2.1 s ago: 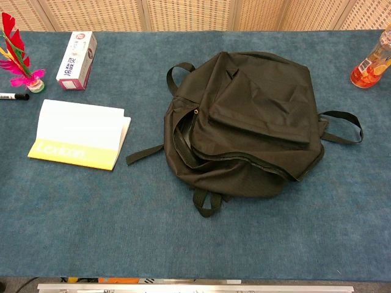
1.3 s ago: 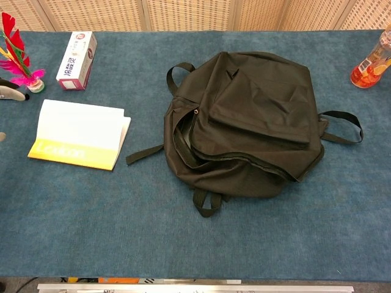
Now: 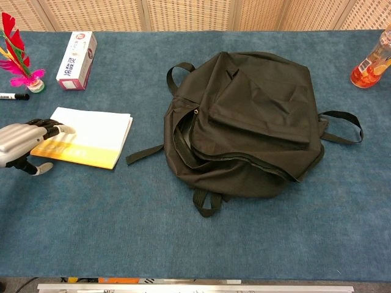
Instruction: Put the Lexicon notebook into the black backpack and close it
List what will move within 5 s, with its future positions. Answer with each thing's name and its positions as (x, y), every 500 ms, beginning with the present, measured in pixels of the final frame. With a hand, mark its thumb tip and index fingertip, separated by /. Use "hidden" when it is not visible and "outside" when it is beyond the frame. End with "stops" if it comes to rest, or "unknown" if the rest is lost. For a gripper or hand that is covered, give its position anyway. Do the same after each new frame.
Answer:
white and yellow Lexicon notebook: (82, 138) (90, 137) (97, 134) (102, 124) (104, 114) (103, 109) (96, 101) (73, 87) (65, 87) (63, 89) (61, 91)
left robot hand: (52, 165)/(74, 131) (64, 161)/(85, 130) (72, 157)/(90, 133) (81, 146)/(93, 130) (87, 132)/(93, 122) (85, 119)/(91, 111) (67, 99)/(74, 92) (35, 88)/(41, 78) (18, 90)/(25, 80) (15, 92)/(20, 83) (15, 93)/(21, 84)
right robot hand: outside outside outside outside outside outside outside (338, 146)/(317, 83) (267, 168)/(242, 116) (254, 160)/(235, 112) (258, 135)/(245, 95)

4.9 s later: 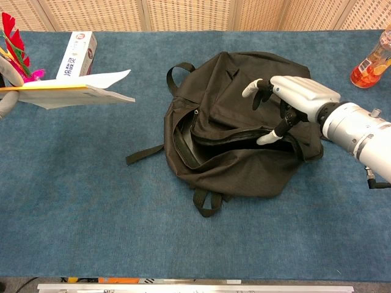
white and yellow Lexicon notebook: (62, 91) (60, 91) (57, 85) (64, 78) (104, 98) (148, 119) (182, 125) (186, 110) (160, 98) (160, 93) (164, 106)
black backpack: (243, 126) (243, 125) (242, 124) (229, 116) (210, 106) (205, 105) (195, 104) (189, 103) (175, 101) (165, 103) (165, 103)
left robot hand: (16, 93)/(21, 84) (13, 93)/(18, 84) (2, 84)/(7, 75) (0, 72)/(0, 62) (46, 87)/(52, 79) (90, 106)/(98, 98) (135, 109)/(142, 101) (151, 93)/(157, 86) (129, 93)/(136, 87) (137, 97)/(144, 91) (137, 106)/(149, 83)
right robot hand: (258, 142)/(244, 95) (258, 106)/(250, 93) (258, 73)/(249, 65) (232, 40)/(222, 31) (205, 17)/(198, 5) (189, 18)/(183, 5) (170, 13)/(165, 2) (169, 9)/(164, 0) (174, 2)/(169, 0) (167, 1)/(162, 0) (169, 2)/(164, 0)

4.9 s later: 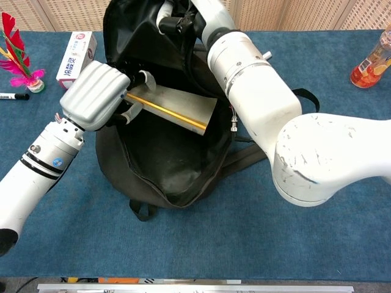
white and yellow Lexicon notebook: (166, 105) (160, 112) (153, 117) (151, 126) (150, 129) (147, 133) stops
black backpack: (165, 103) (164, 104) (160, 105) (161, 107) (162, 109) (162, 117) (161, 123) (163, 126) stops
left robot hand: (141, 105)/(153, 89) (119, 110)/(134, 59) (109, 123)/(127, 56) (117, 136)/(142, 71) (97, 125)/(120, 59) (50, 112)/(60, 37) (17, 102)/(17, 23) (6, 101)/(3, 25) outside outside outside
right robot hand: (168, 1)/(163, 0) (175, 5)/(169, 0) (178, 7)/(172, 0) (178, 12)/(172, 1) (180, 16)/(174, 4) (165, 53)/(164, 27) (155, 94)/(154, 43) (171, 98)/(162, 22) (266, 84)/(253, 22) (378, 79)/(370, 32) outside

